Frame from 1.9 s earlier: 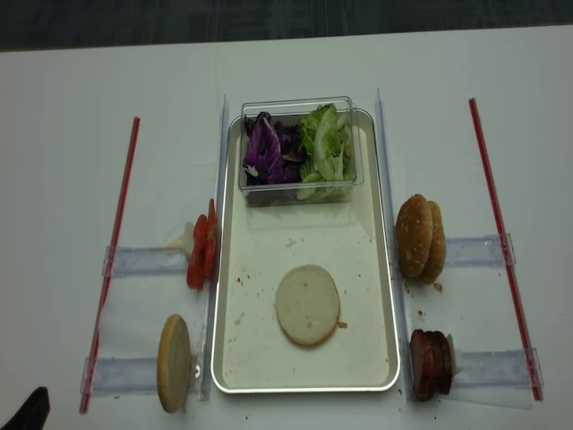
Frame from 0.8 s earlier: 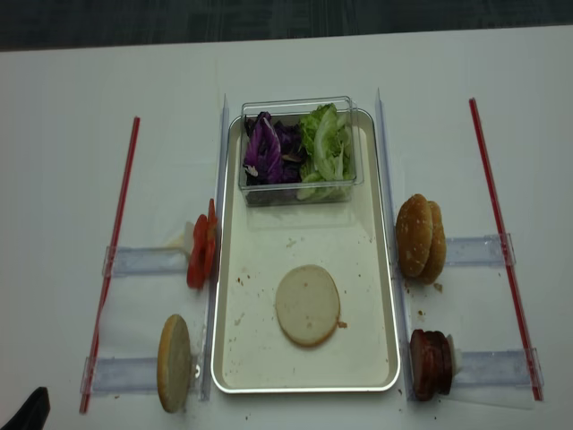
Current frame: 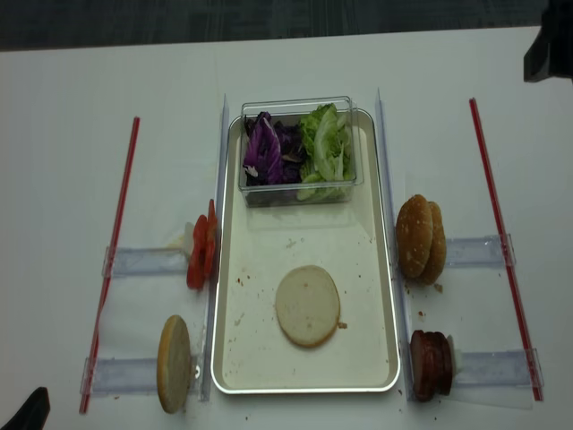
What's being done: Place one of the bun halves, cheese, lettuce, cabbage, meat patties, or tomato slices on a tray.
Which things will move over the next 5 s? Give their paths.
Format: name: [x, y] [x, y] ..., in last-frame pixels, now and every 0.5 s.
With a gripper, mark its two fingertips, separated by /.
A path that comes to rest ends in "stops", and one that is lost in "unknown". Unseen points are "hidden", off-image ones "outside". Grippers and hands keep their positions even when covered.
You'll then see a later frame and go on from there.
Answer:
right gripper: [526, 81]/[571, 90] [495, 32]/[571, 36] [483, 37]/[559, 40] [456, 50]/[529, 53] [389, 74]/[458, 73] [317, 96]/[380, 94] [293, 123]/[349, 125] [290, 140]/[344, 142] [292, 145]/[344, 147] [298, 142]/[341, 143] [304, 141]/[337, 142]

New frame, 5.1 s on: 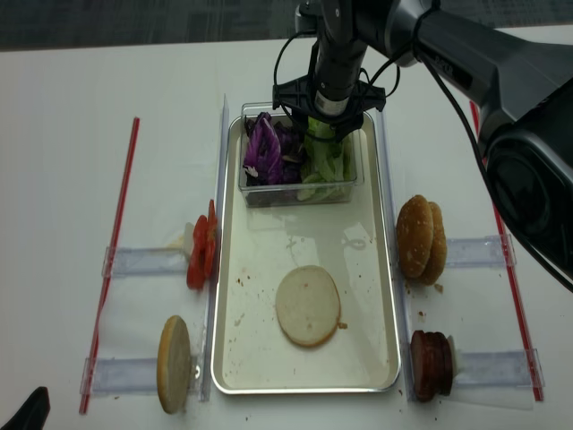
green lettuce leaf: [322, 140] [325, 144] [327, 144] [328, 140] [327, 127] [324, 114] [318, 96] [312, 82] [314, 134] [311, 192] [307, 245]
right gripper: [305, 141]/[337, 142] [312, 153]/[334, 154] [322, 153]/[329, 154] [325, 147]/[332, 148] [324, 129]/[331, 130] [320, 114]/[327, 115] [315, 96]/[322, 97] [307, 85]/[315, 86] [311, 137]/[320, 138] [309, 192]/[317, 193] [302, 242]/[311, 243]

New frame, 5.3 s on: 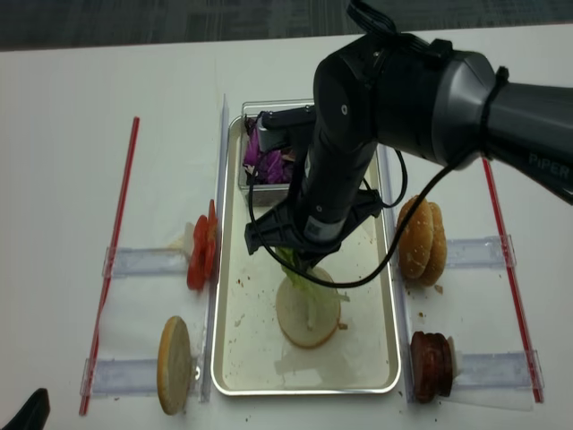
right gripper: [298, 273]/[306, 274] [296, 282]/[312, 281] [295, 291]/[318, 288] [293, 301]/[324, 294] [286, 308]/[335, 291] [276, 241]/[330, 226] [300, 167]/[355, 159] [356, 120]/[411, 117] [426, 89]/[483, 89] [460, 73]/[517, 75] [495, 115]/[535, 121]

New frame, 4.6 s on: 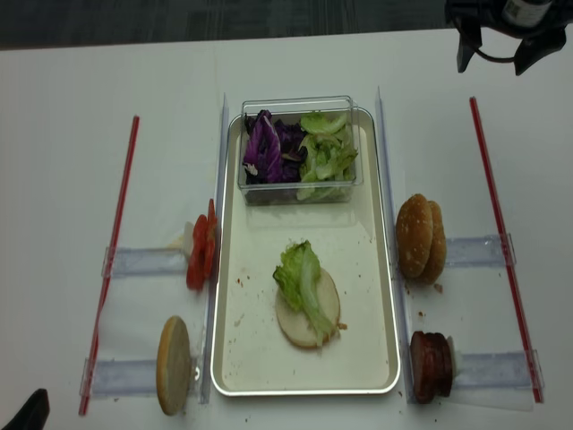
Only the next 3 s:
right gripper: [460, 73]/[517, 74] [509, 131]/[542, 139] [558, 190]/[567, 204] outside outside outside outside

